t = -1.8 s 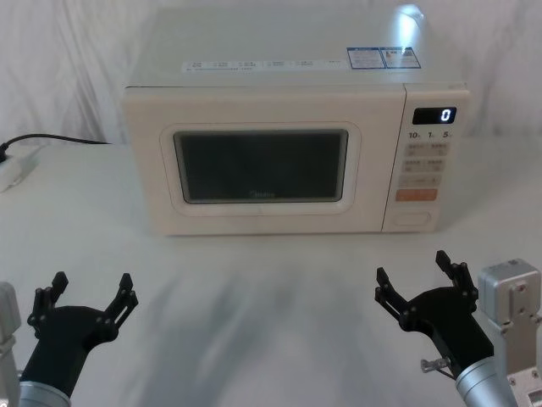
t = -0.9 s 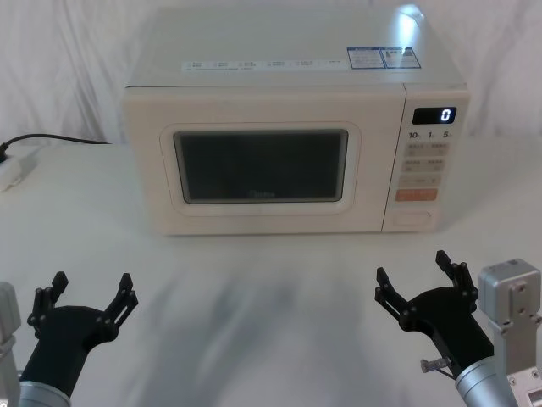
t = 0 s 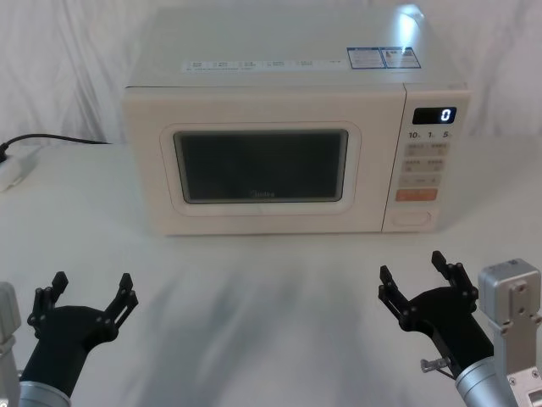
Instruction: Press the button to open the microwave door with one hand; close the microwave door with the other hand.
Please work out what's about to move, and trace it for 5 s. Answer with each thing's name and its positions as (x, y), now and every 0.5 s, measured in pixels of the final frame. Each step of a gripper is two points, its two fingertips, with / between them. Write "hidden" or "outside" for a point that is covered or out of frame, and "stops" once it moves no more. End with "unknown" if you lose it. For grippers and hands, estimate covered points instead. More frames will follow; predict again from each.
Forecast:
right gripper: (384, 267)/(436, 253) (395, 264)/(424, 256) (406, 264)/(419, 260) (412, 260)/(419, 258) (415, 254)/(422, 253) (418, 248)/(425, 247) (416, 237)/(423, 235) (412, 226)/(418, 224) (409, 222)/(415, 220) (411, 221)/(417, 220) (413, 216)/(419, 216)

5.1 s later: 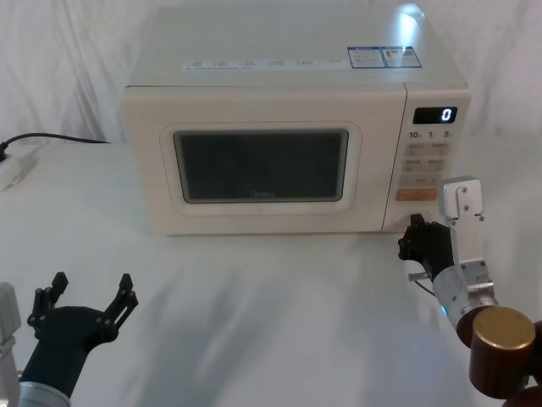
cream microwave door with window: (265, 159) (265, 159) (265, 159) (265, 159) (265, 159) (268, 166) (243, 204) (210, 244) (203, 247) stops
right gripper: (413, 215)/(419, 215) (409, 215)/(415, 215) (409, 213)/(415, 212) (410, 212)/(416, 211) (411, 212)/(417, 211) (412, 211)/(418, 210) (413, 209)/(419, 208) (415, 207)/(421, 206) (417, 208)/(423, 207) (421, 212)/(427, 211) (428, 218)/(434, 217)

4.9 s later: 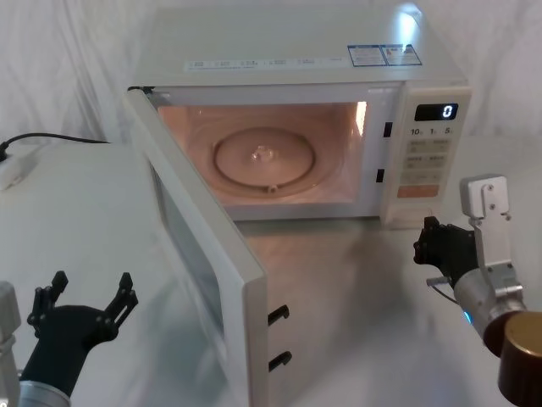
left gripper: (62, 273)/(126, 274) (62, 273)/(126, 275) (62, 273)/(126, 275) (62, 273)/(126, 275) (62, 273)/(126, 275) (62, 273)/(126, 275) (62, 273)/(126, 275) (63, 273)/(125, 274) (71, 272)/(117, 273) (84, 274)/(102, 275) (89, 274)/(97, 274)
right gripper: (427, 218)/(433, 217) (433, 220)/(440, 219) (431, 224)/(445, 222) (430, 228)/(450, 226) (429, 231)/(455, 229) (417, 233)/(466, 227) stops

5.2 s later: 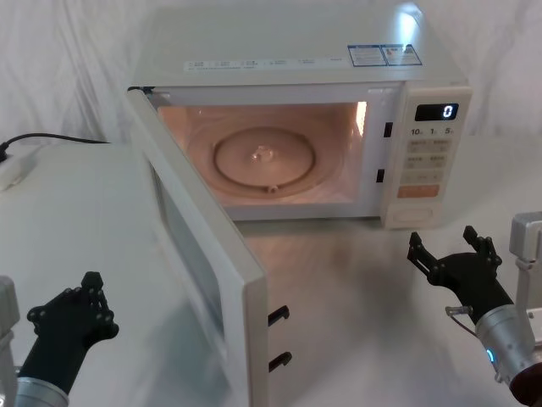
cream microwave door with window: (203, 247) (203, 247) (203, 247) (203, 247) (209, 245) (223, 237) (240, 226) (256, 214) (267, 199) (271, 184) (272, 172)
left gripper: (90, 273)/(97, 274) (91, 264)/(98, 265) (91, 249)/(97, 253) (126, 233)/(132, 238) (170, 214)/(176, 218) (198, 200)/(204, 203) (217, 185)/(223, 188) (236, 170)/(241, 172) (246, 153)/(252, 155) (254, 137)/(260, 138) (272, 129)/(278, 131)

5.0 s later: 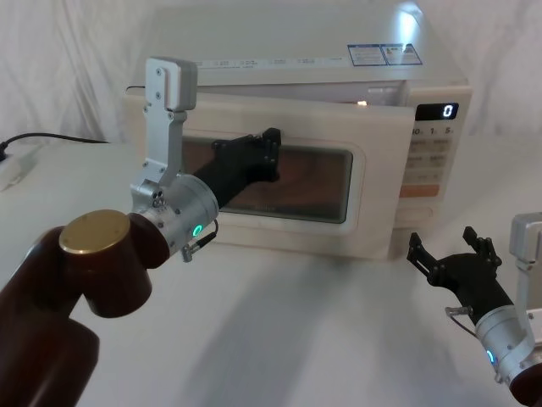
cream microwave door with window: (272, 172) (271, 166) (269, 161) stops
left gripper: (272, 129)/(278, 131) (275, 123)/(281, 125) (273, 114)/(279, 116) (273, 114)/(279, 116) (273, 114)/(279, 115) (273, 111)/(279, 113) (266, 105)/(272, 107) (221, 123)/(228, 125) (173, 170)/(179, 171) (131, 209)/(140, 210) (119, 222)/(138, 223)

